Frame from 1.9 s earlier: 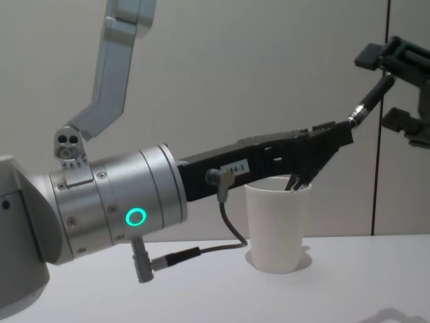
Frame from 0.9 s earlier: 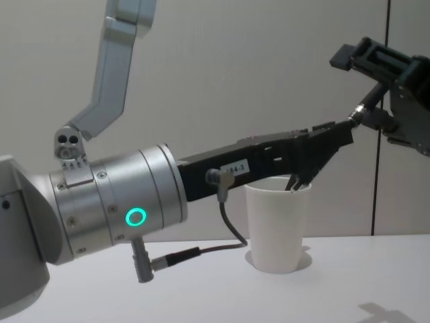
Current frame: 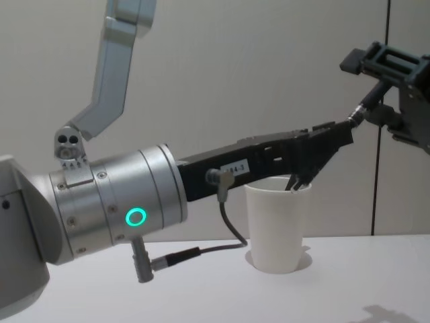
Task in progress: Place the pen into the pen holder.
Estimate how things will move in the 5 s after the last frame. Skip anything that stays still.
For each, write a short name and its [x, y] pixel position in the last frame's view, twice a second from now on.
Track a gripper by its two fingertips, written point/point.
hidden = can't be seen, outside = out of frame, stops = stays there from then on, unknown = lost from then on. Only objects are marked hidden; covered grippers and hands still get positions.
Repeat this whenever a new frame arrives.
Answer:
black pen with silver tip: [347, 131] [347, 130] [347, 130] [349, 129] [360, 131] [371, 132] [383, 119] [361, 94] [334, 98] [312, 114] [300, 140]
left gripper: [347, 133]/[331, 131] [352, 133]/[328, 131] [358, 133]/[326, 132] [363, 132]/[323, 132] [370, 132]/[316, 133] [377, 131]/[310, 134] stops
right gripper: [349, 61]/[373, 114] [353, 69]/[371, 108] [358, 77]/[370, 101] [364, 83]/[370, 96] [373, 84]/[379, 97] [382, 85]/[388, 98] [390, 76]/[397, 86] [362, 55]/[371, 59] [332, 62]/[341, 66] [309, 79]/[318, 84] [292, 93]/[309, 97]

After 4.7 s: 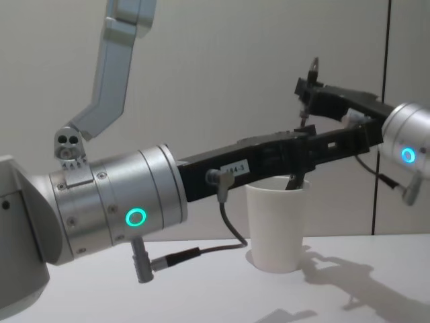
black pen with silver tip: [304, 122] [298, 153] [292, 184] [286, 215] stops
left gripper: [377, 131]/[310, 134] [377, 131]/[310, 134] [377, 131]/[310, 134] [377, 131]/[310, 134] [376, 132]/[309, 134] [360, 143]/[294, 142] [322, 162]/[260, 154] [282, 172]/[218, 157] [239, 172]/[177, 151] [230, 170]/[168, 149] [221, 168]/[158, 146]
right gripper: [300, 87]/[308, 92] [287, 97]/[310, 100] [274, 107]/[312, 109] [261, 116]/[313, 117] [300, 108]/[354, 112] [324, 117]/[381, 121] [345, 145]/[403, 143] [368, 172]/[428, 164] [372, 178]/[429, 168] stops

